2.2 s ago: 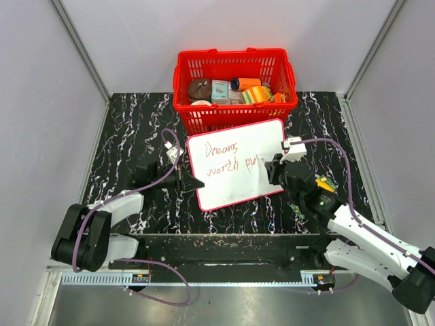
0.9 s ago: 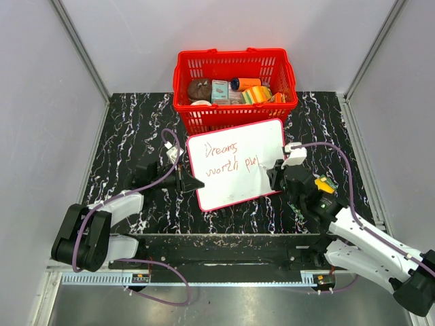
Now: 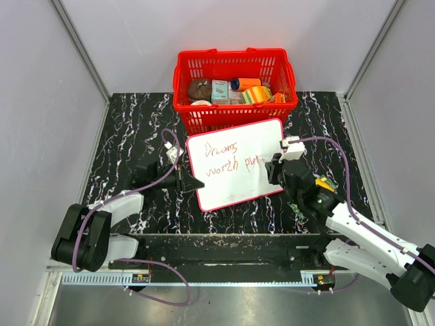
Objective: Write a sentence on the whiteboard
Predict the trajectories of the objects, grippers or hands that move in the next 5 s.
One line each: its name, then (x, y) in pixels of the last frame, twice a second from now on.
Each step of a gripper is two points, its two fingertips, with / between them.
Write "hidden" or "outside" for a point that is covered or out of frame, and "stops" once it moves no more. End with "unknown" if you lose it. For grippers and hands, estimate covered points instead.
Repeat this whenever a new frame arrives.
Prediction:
pink-framed whiteboard: (237, 164) (237, 164) (238, 164) (234, 163) (227, 161) stops
white marker pen: (268, 164) (269, 163) (272, 162) (274, 163) (268, 162) (263, 158) (270, 153) (267, 158) (266, 155) stops
robot's right gripper: (268, 163)/(270, 163) (269, 163)/(271, 163) (272, 162)/(274, 162) (273, 163)/(275, 163) (268, 162)/(270, 162) (259, 158)/(261, 157) (270, 154)/(271, 153) (268, 157)/(269, 156) (264, 154)/(265, 154) stops

